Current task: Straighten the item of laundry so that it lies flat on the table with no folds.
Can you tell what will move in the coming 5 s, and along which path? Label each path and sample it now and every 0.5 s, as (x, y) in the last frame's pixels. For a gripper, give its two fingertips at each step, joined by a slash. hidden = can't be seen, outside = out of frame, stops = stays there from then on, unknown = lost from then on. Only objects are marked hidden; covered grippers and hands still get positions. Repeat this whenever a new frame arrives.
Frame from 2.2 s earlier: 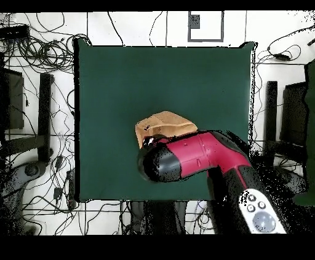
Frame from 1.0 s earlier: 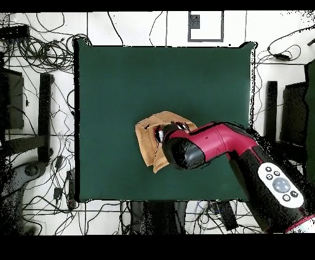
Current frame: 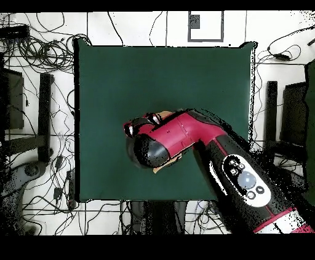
gripper: (136, 118)/(147, 114) (142, 124)/(153, 122) (157, 134)/(169, 134) (166, 146)/(177, 147) (157, 156)/(167, 160) (151, 162)/(160, 169) (159, 160)/(166, 168) (159, 152)/(166, 159) (159, 153)/(165, 161) (162, 151)/(168, 158) (157, 145)/(164, 153)

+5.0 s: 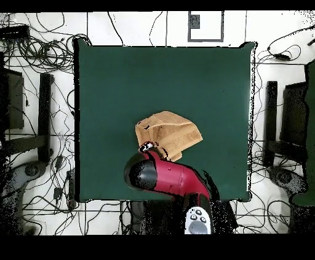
gripper: (156, 144)/(163, 151) (149, 139)/(156, 147) (154, 137)/(159, 145) (153, 139)/(158, 147) (148, 139)/(154, 147) (144, 140)/(150, 148) (146, 133)/(152, 141) (147, 128)/(153, 136) (147, 124)/(154, 132) stops

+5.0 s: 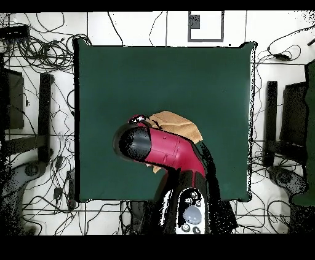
gripper: (147, 121)/(154, 130) (150, 123)/(156, 132) (151, 123)/(157, 132) (148, 122)/(153, 131) (144, 121)/(149, 129) (145, 120)/(150, 129) (148, 120)/(153, 129) (152, 124)/(153, 126) (154, 127)/(154, 127) stops

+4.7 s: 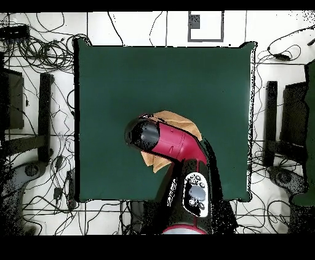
orange towel: (166, 138) (166, 138) (166, 137) (166, 135) (166, 135) (165, 134) (165, 134) (164, 134) (163, 135) (161, 134) (158, 134)
gripper: (154, 126)/(154, 126) (154, 125)/(154, 125) (155, 115)/(155, 115) (154, 104)/(154, 104) (154, 104)/(154, 104) (151, 105)/(151, 105) (150, 104)/(150, 104) (146, 111)/(146, 111) (145, 119)/(145, 119) (141, 120)/(141, 120) (143, 120)/(143, 120)

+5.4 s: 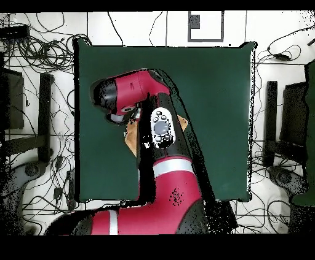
orange towel: (155, 133) (150, 131) (146, 129) stops
gripper: (139, 117)/(139, 117) (118, 112)/(118, 112) (111, 109)/(111, 109) (111, 105)/(120, 107) (112, 108)/(121, 110) (116, 112)/(126, 115) (130, 106)/(140, 110) (134, 102)/(144, 107) (135, 112)/(145, 117) (147, 120)/(156, 125) (157, 124)/(166, 129)

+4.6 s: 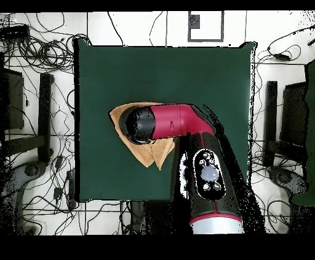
gripper: (151, 122)/(161, 127) (158, 124)/(167, 129) (158, 124)/(167, 129) (161, 124)/(170, 129) (163, 122)/(173, 127) (164, 120)/(174, 125) (166, 118)/(175, 122) (166, 117)/(176, 121) (165, 114)/(175, 119) (164, 114)/(173, 118) (164, 119)/(173, 122)

